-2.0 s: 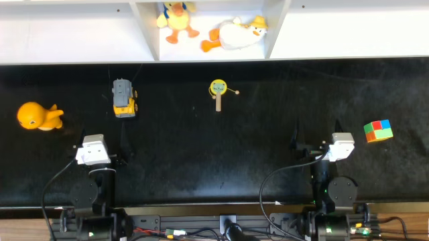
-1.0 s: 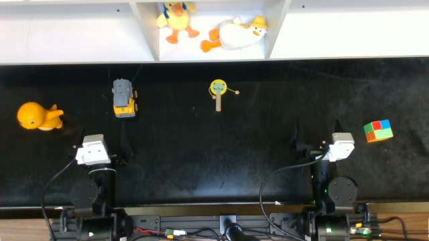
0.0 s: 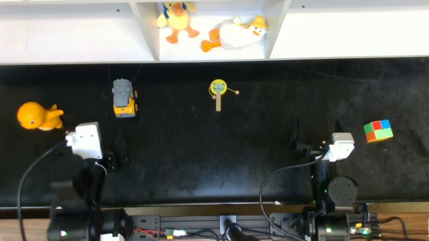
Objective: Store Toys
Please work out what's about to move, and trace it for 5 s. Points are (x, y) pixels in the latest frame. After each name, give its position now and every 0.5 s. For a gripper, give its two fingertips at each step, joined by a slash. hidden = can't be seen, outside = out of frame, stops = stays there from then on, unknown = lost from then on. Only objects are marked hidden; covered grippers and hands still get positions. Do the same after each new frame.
robot's left gripper: (83, 134)/(120, 130) (84, 125)/(122, 126) (65, 126)/(100, 122) (60, 126)/(93, 125) (40, 136)/(76, 132) (16, 143)/(55, 136) (6, 139)/(44, 133) (5, 135)/(43, 129) (9, 125)/(45, 120) (10, 122)/(45, 118) (21, 116)/(41, 115)

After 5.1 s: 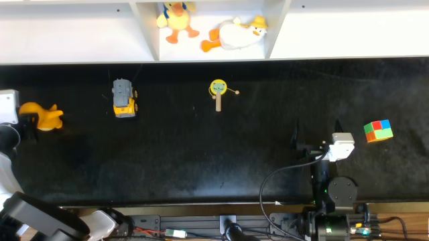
orange dinosaur toy: (40, 116) (36, 96) (31, 76) (22, 60) (22, 54) (30, 49) (31, 46) (31, 43) (31, 42) (30, 39) (29, 37)
robot's left gripper: (26, 116)/(37, 115) (17, 110)/(22, 109) (18, 78)/(21, 77) (10, 61)/(13, 60) (12, 56)/(15, 55) (20, 51)/(23, 50) (18, 47)/(21, 46) (22, 41)/(25, 41) (19, 41)/(26, 39) (14, 39)/(29, 36) (6, 37)/(32, 32)

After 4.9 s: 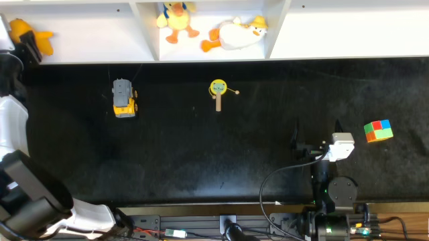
robot's left gripper: (8, 37)/(31, 33) outside/(36, 28) outside/(36, 28) (8, 41)/(43, 34) (14, 60)/(51, 53) (40, 100)/(76, 92) (79, 105)/(112, 103) (108, 112)/(138, 112) (112, 107)/(143, 106) (104, 105)/(135, 101) (110, 103)/(131, 100)

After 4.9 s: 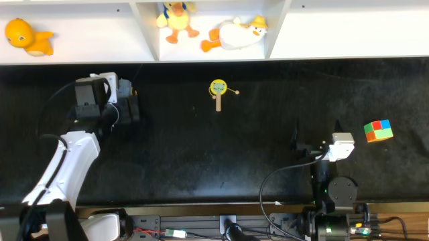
yellow and grey toy truck: (124, 98) (123, 98) (125, 92) (121, 86) (117, 56) (113, 42) (113, 38) stops
robot's left gripper: (106, 105)/(135, 101) (113, 102)/(127, 100) (114, 96)/(129, 94) (109, 89)/(125, 87) (106, 59)/(122, 57) (101, 46)/(116, 44) (102, 41)/(117, 39) (93, 41)/(126, 38) (92, 49)/(126, 45) (88, 86)/(124, 83) (78, 86)/(118, 84)

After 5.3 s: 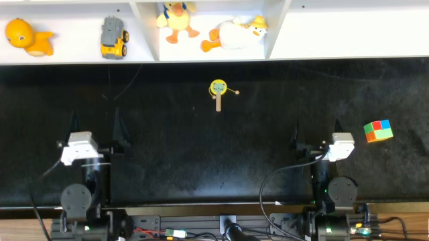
robot's left gripper: (77, 109)/(117, 107) (90, 126)/(126, 122) stops
robot's right gripper: (300, 119)/(337, 120) (300, 119)/(337, 120) (300, 119)/(337, 120) (300, 119)/(337, 120) (295, 119)/(331, 120) (280, 121)/(315, 128) (245, 104)/(280, 112) (218, 112)/(251, 116) (208, 117)/(240, 117) (208, 115)/(239, 112) (206, 106)/(237, 103)

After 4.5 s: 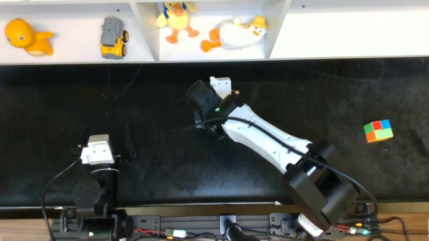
yellow rattle drum with wooden handle: (219, 92) (219, 92) (219, 92) hidden hidden hidden hidden hidden (318, 94) (307, 54) (302, 34)
robot's right gripper: (208, 115)/(239, 112) (206, 106)/(237, 103) (208, 104)/(237, 102) (209, 107)/(232, 105) (214, 106)/(221, 105) (218, 108)/(221, 108) (235, 112)/(238, 112) (297, 123)/(301, 124) (318, 112)/(321, 112) (310, 69)/(313, 68) (306, 52)/(310, 51)

